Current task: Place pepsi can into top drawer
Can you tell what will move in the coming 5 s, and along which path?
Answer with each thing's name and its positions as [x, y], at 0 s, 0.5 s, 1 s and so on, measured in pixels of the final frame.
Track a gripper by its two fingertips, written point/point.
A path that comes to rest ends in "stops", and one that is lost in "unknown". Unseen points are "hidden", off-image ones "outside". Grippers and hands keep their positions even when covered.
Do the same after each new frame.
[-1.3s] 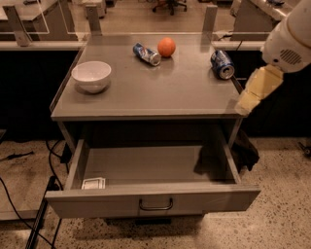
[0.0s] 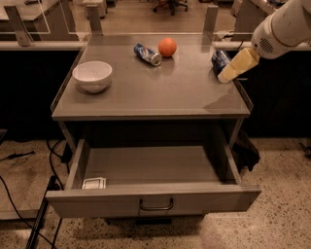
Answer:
robot gripper: [221, 79]/[250, 44] [221, 77]/[248, 46] [219, 72]/[242, 47] [215, 70]/[235, 48] [212, 70]/[230, 50] [208, 69]/[225, 51] [204, 67]/[221, 51] [207, 67]/[221, 52] [210, 66]/[220, 54] [213, 66]/[220, 55] [214, 67]/[220, 57]

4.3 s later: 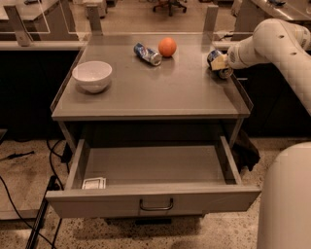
blue pepsi can: [220, 64] [219, 64] [217, 64] [215, 68] [212, 71] [219, 75] [229, 82] [231, 88] [232, 94] [234, 107] [233, 126]
robot gripper: [212, 66]/[220, 55] [213, 66]/[220, 56] [214, 67]/[220, 58] [212, 71]/[218, 61] [210, 74]/[216, 63] [220, 79]/[224, 68] [231, 87]/[234, 73] [233, 93]/[236, 79] [235, 99]/[238, 85] [238, 114]/[240, 96] [240, 135]/[241, 111]

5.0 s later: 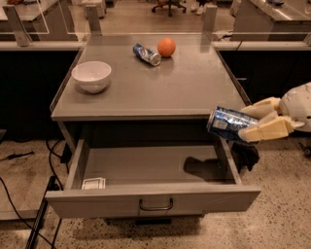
blue pepsi can: [233, 126] [223, 139] [218, 143] [215, 144] [207, 147] [194, 149] [184, 153] [176, 159] [171, 162] [167, 164] [165, 167]
robot gripper: [240, 135]/[241, 111] [229, 150]/[227, 125] [224, 155]/[221, 129] [221, 156]/[217, 130] [212, 158]/[207, 133] [200, 159]/[196, 135] [189, 163]/[186, 141] [181, 169]/[178, 146] [176, 171]/[172, 150] [172, 174]/[168, 152] [170, 175]/[167, 154]

